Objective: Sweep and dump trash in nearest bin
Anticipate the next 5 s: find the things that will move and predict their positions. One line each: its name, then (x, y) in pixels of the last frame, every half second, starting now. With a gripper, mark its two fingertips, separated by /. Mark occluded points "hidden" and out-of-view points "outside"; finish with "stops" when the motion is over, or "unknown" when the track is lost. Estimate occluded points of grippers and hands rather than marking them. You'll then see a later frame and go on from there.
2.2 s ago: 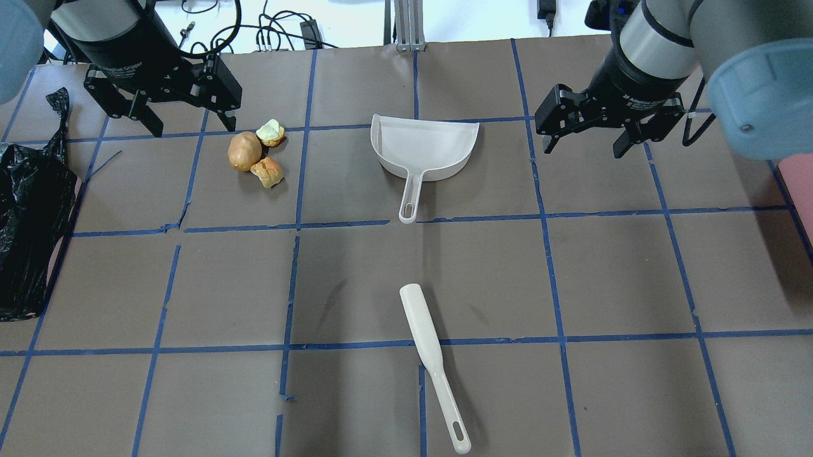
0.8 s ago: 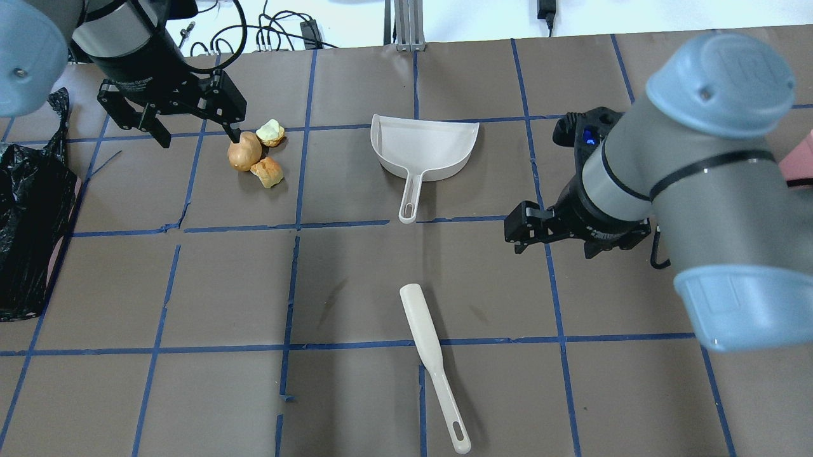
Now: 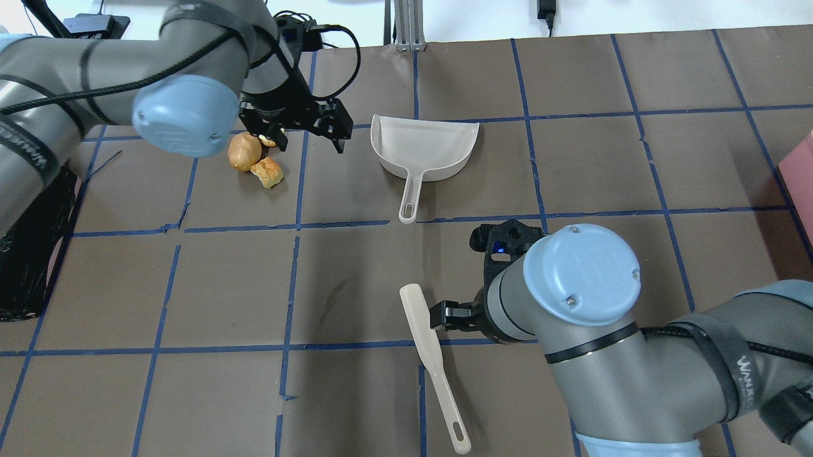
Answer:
white dustpan: (422, 155) (422, 155) (422, 155) (422, 155) (422, 155) (422, 155) (422, 155) (424, 151) (415, 132) (385, 103) (322, 88)
white hand brush: (433, 363) (433, 363) (433, 363) (433, 363) (433, 363) (433, 363) (433, 363) (433, 363) (433, 363) (435, 362) (424, 327)
robot's left gripper: (285, 148)/(338, 149) (353, 161)/(400, 168) (377, 181)/(423, 187) (395, 198)/(441, 204) (389, 203)/(434, 210) (390, 208)/(432, 214) (393, 209)/(429, 213) (405, 205)/(421, 207) (399, 191)/(414, 193) (351, 151)/(368, 154) (268, 137)/(284, 143)
robot's right gripper: (449, 323)/(508, 325) (436, 363)/(493, 360) (431, 374)/(487, 368) (419, 384)/(474, 376) (415, 398)/(468, 387) (424, 409)/(476, 399) (415, 393)/(466, 385) (419, 393)/(471, 386) (424, 394)/(468, 389) (436, 388)/(450, 386) (425, 362)/(440, 361)

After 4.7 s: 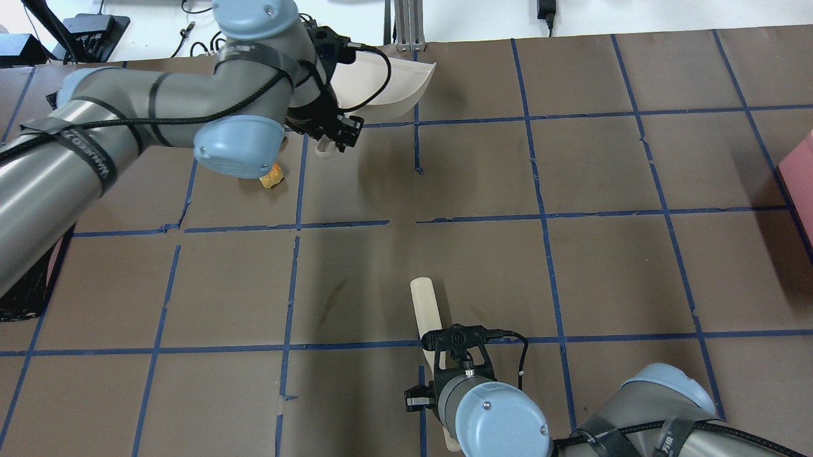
white dustpan: (371, 94) (297, 85) (243, 117) (159, 148) (158, 162) (158, 176) (166, 180) (180, 176) (183, 174) stops
white hand brush: (436, 361) (418, 310) (390, 251) (339, 175) (323, 162) (307, 151) (295, 148) (266, 162) (240, 183) (202, 185) hidden
pale yellow food scrap: hidden (271, 132) hidden (271, 132) (271, 132) (271, 132) (269, 133) hidden hidden (244, 138) hidden
robot's left gripper: (325, 144)/(341, 148) (239, 138)/(255, 145) (158, 159)/(169, 170) (55, 184)/(61, 198) (2, 206)/(4, 220) (48, 196)/(49, 209) (78, 188)/(77, 200) (94, 182)/(93, 195) (95, 178)/(95, 191) (96, 178)/(96, 191) (103, 181)/(103, 194)
robot's right gripper: (434, 386)/(449, 384) (415, 338)/(431, 337) (385, 275)/(401, 274) (339, 201)/(353, 200) (321, 176)/(335, 176) (305, 169)/(318, 169) (299, 175)/(312, 175) (271, 189)/(283, 189) (231, 205)/(245, 205) (191, 212)/(206, 212) (194, 209)/(209, 208)

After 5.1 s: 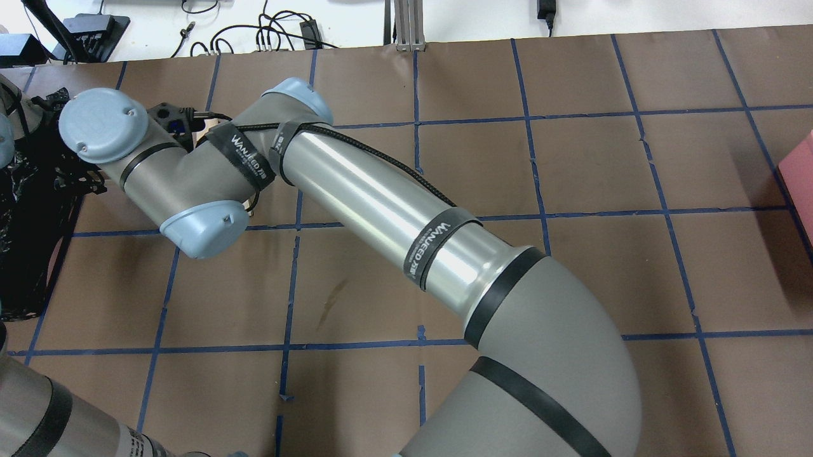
white dustpan: (187, 170) (189, 168) (192, 166) (194, 166) (196, 166) (196, 166) (196, 166) (201, 161) (198, 144) (155, 135) (78, 141)
white hand brush: hidden (267, 130) (281, 134) (270, 155) (250, 173) (210, 191) hidden (334, 93) (359, 127) (391, 190) (414, 255)
round brown potato: hidden (216, 156) (217, 154) (214, 156) (208, 159) (198, 162) (192, 165) (194, 163) (189, 148) (183, 137) hidden
orange bread chunk: hidden (217, 185) (220, 182) (221, 183) (220, 185) hidden hidden (208, 183) (205, 167) (199, 157) hidden
pale yellow food scrap: hidden hidden (244, 138) hidden hidden (221, 149) (219, 150) (223, 145) (221, 127) (215, 116) hidden
robot's left gripper: (103, 181)/(103, 194) (105, 180)/(106, 193) (108, 184)/(110, 196) (110, 186)/(112, 197) (114, 189)/(116, 200) (114, 189)/(116, 201) (114, 189)/(117, 201) (118, 186)/(121, 197) (125, 175)/(128, 187) (77, 162)/(82, 173) outside
robot's right gripper: (203, 202)/(218, 201) (271, 158)/(284, 156) (285, 162)/(297, 160) (272, 175)/(284, 173) (248, 188)/(261, 185) (210, 215)/(222, 209) (210, 192)/(222, 184) (286, 125)/(299, 119) (366, 163)/(380, 161) (392, 233)/(407, 233) (426, 306)/(443, 308)

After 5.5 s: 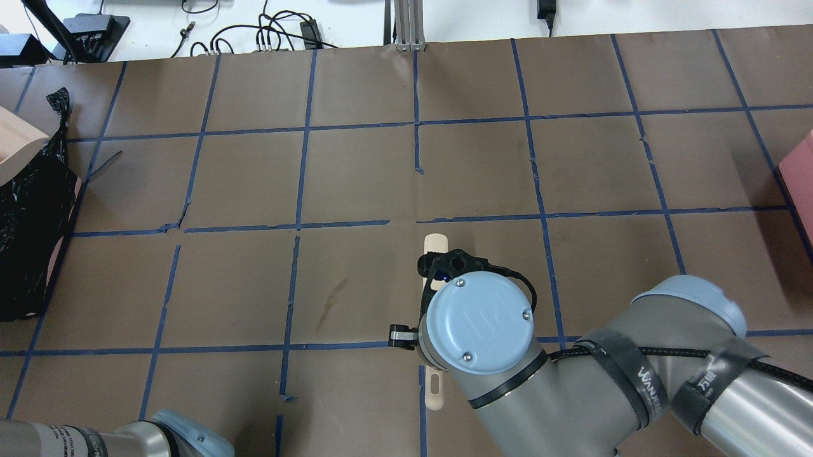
white dustpan: (3, 147) hidden hidden hidden hidden hidden hidden hidden hidden (22, 148) (126, 96)
white hand brush: (436, 320) (420, 345) (425, 357) (427, 359) (427, 358) (429, 358) (434, 359) stops
robot's left gripper: outside outside outside outside outside outside outside outside outside outside (24, 136)/(33, 150)
robot's right gripper: (425, 345)/(442, 347) (412, 372)/(428, 371) (422, 383)/(438, 381) (424, 384)/(440, 383) (421, 380)/(437, 380) (418, 382)/(442, 382) (405, 373)/(457, 372) (416, 325)/(475, 324) (483, 257)/(551, 261) (517, 180)/(594, 188) (538, 132)/(611, 137)

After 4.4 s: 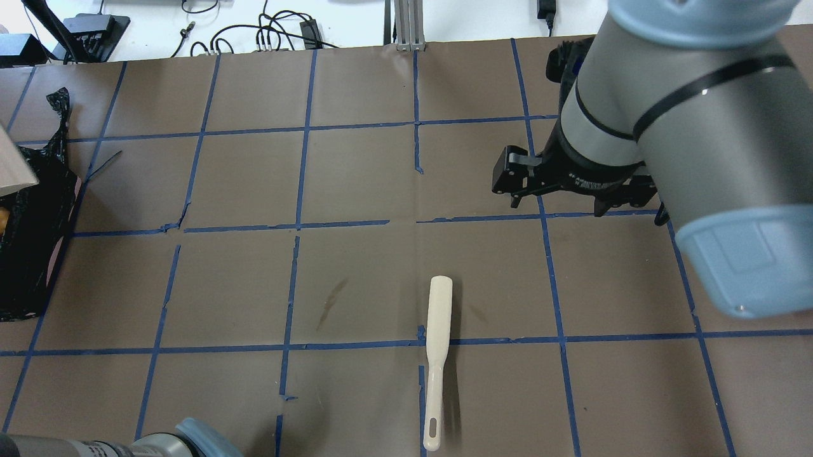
white dustpan: (0, 160) (104, 102) (206, 93) (283, 106) (335, 117) (379, 127) (409, 138) (421, 149) stops
robot's left gripper: outside outside (128, 139)/(140, 150) (229, 158)/(244, 163) (296, 168)/(312, 171) (362, 183)/(378, 184) (393, 193)/(409, 195) (403, 203)/(419, 204) (400, 201)/(424, 202) (336, 181)/(385, 179) (228, 169)/(286, 167)
robot's right gripper: (516, 198)/(592, 206) (528, 137)/(601, 142) (556, 125)/(629, 129) stops

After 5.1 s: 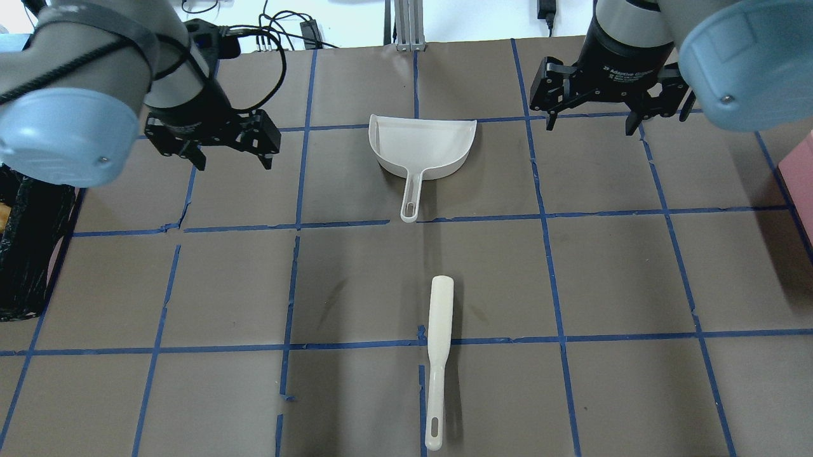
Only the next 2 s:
robot's left gripper: (211, 166)/(271, 164) (152, 141)/(220, 140) (154, 145)/(221, 144) (153, 136)/(220, 134) (148, 138)/(217, 136)

